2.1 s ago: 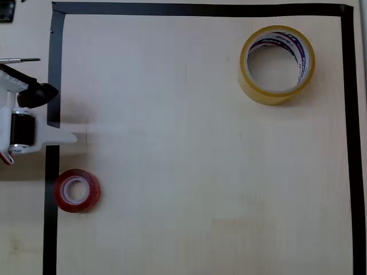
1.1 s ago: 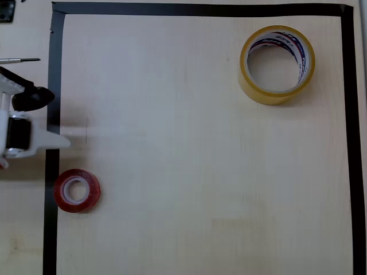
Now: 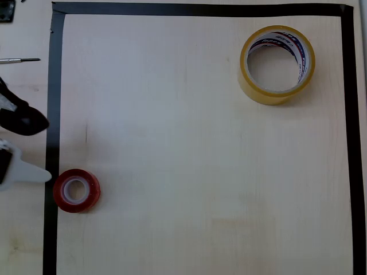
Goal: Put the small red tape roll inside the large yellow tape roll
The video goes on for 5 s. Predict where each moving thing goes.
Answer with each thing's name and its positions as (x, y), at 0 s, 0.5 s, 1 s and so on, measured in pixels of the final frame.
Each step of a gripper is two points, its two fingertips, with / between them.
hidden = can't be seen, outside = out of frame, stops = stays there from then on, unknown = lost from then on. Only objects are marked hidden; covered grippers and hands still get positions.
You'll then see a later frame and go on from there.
small red tape roll: (77, 191) (77, 191) (77, 191) (77, 191) (77, 191) (77, 191) (72, 186) (68, 182) (68, 179) (90, 143) (117, 99)
gripper: (50, 175)/(50, 175) (59, 191)/(59, 191) (68, 199)/(68, 199) (81, 201)/(88, 205) (78, 192)/(87, 197) (78, 190)/(91, 197) (80, 188)/(94, 194) (76, 184)/(83, 188) (75, 182)/(83, 184) (99, 152)/(107, 153) (129, 95)/(136, 92)

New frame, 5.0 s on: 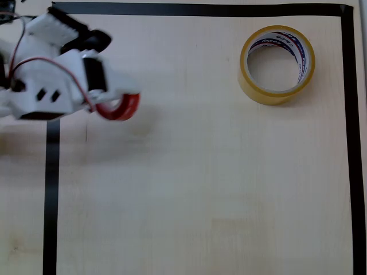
small red tape roll: (117, 99) (154, 90) (183, 76) (212, 81) (237, 80) (258, 77) (269, 67) (276, 60) (274, 63) stops
gripper: (129, 95)/(136, 92) (168, 86)/(175, 83) (195, 72)/(202, 69) (225, 77)/(232, 75) (253, 75)/(261, 73) (275, 62)/(282, 59) (284, 55)/(290, 52) (291, 56)/(298, 53) (293, 53)/(309, 46) (280, 70)/(289, 68) (224, 92)/(224, 92)

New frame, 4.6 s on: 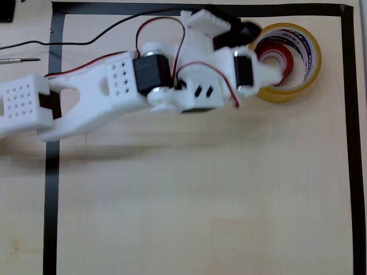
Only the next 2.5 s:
gripper: (272, 85)/(275, 84) (207, 88)/(207, 88) (135, 73)/(135, 73) (83, 119)/(83, 119) (84, 132)/(84, 132) (85, 142)/(85, 142)

